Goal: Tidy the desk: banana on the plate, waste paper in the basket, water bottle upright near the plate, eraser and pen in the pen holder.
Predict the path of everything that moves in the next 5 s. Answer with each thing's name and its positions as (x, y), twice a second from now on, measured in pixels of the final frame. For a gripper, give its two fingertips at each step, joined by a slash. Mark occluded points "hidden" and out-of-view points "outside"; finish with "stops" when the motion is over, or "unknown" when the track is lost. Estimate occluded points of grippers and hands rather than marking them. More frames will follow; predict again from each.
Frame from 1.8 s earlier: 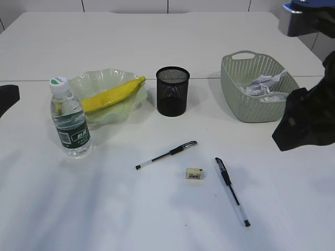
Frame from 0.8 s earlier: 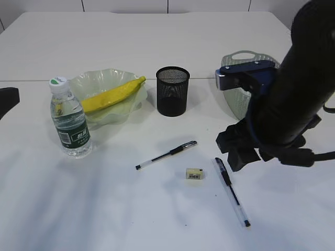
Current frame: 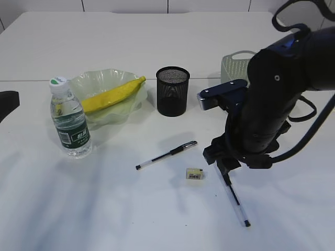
robot's right gripper: (223, 169)/(245, 159) (216, 164)/(237, 154) (215, 164)/(236, 156) (216, 171)/(236, 163) (208, 173)/(224, 162) (195, 177)/(205, 161) (195, 181)/(199, 163) (193, 180)/(196, 163) (192, 177)/(196, 162) (192, 176)/(195, 161) (191, 179)/(195, 164)

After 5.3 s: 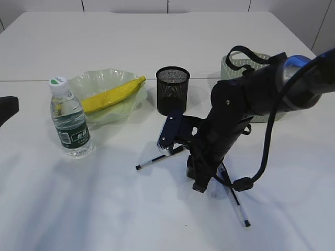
small yellow eraser: hidden hidden hidden (189, 134) (190, 113) (190, 91) (191, 73) hidden hidden hidden hidden
robot's right gripper: (192, 175)/(194, 167) (192, 170)/(194, 165) (192, 161)/(193, 157) (185, 138)/(187, 135) (177, 106)/(179, 104) (190, 85)/(193, 83) (188, 70)/(191, 68) (178, 66)/(181, 65) (171, 72)/(174, 71) (171, 74)/(174, 73) (173, 73)/(178, 70)

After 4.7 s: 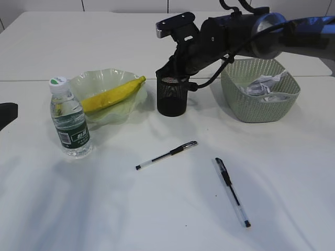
robot's right gripper: (173, 72)/(176, 71) (171, 73)/(180, 69) (172, 77)/(182, 73) (174, 64)/(187, 58) (185, 67)/(201, 60) (199, 76)/(215, 68) (202, 70)/(220, 63) (204, 79)/(221, 72) (214, 104)/(231, 97) (218, 125)/(235, 117) (224, 141)/(242, 133)

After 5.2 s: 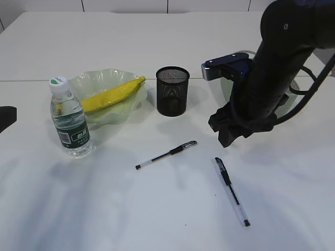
clear pen with black cap: (232, 192) (232, 192) (232, 192) (232, 192) (232, 192) (229, 193) (215, 198) (211, 199) stops
robot's right gripper: (223, 142)/(241, 134) (219, 141)/(237, 134) (215, 156)/(232, 149) (214, 162)/(231, 156) (213, 159)/(231, 153) (220, 162)/(237, 155) (224, 169)/(240, 162) (209, 162)/(222, 153) (190, 182)/(200, 169) (192, 195)/(201, 182) (196, 200)/(202, 190)

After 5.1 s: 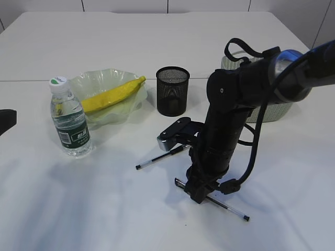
clear pen with black cap: (211, 199) (210, 201) (209, 188) (206, 166) (198, 137) (187, 108) (181, 81) (178, 56) (176, 31) (181, 36) (186, 39)
robot's left gripper: outside/(10, 117) outside/(10, 117) outside/(10, 117) outside/(10, 117) outside/(10, 117) outside/(10, 118) outside/(10, 118) outside/(10, 118) outside/(10, 118) outside/(10, 118) outside/(15, 124)
robot's right gripper: (196, 199)/(202, 191) (198, 196)/(200, 194) (199, 195)/(201, 192) (195, 159)/(197, 157) (187, 129)/(189, 127) (179, 101)/(181, 99) (173, 70)/(175, 69) (171, 36)/(174, 35) (175, 21)/(178, 19) (181, 30)/(183, 29) (188, 32)/(190, 31)

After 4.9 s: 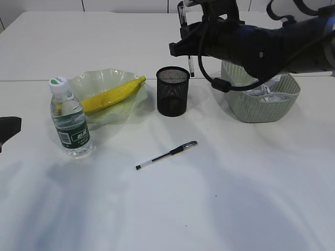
clear pen with black cap: (186, 39) (182, 36) (173, 43) (170, 54) (169, 61) (169, 78) (170, 89) stops
robot's left gripper: outside/(15, 124) outside/(15, 125) outside/(15, 125) outside/(15, 125) outside/(15, 125) outside/(15, 125) outside/(15, 125) outside/(15, 125) outside/(13, 124) (6, 128)/(33, 140) (11, 126)/(38, 138)
robot's right gripper: (187, 33)/(190, 32) (182, 29)/(184, 28) (173, 36)/(175, 36) (169, 46)/(171, 45) (167, 46)/(170, 45) (165, 47)/(172, 44) (165, 50)/(175, 45) (180, 22)/(191, 17) (202, 26)/(214, 21) (226, 45)/(239, 39) (213, 68)/(227, 61)

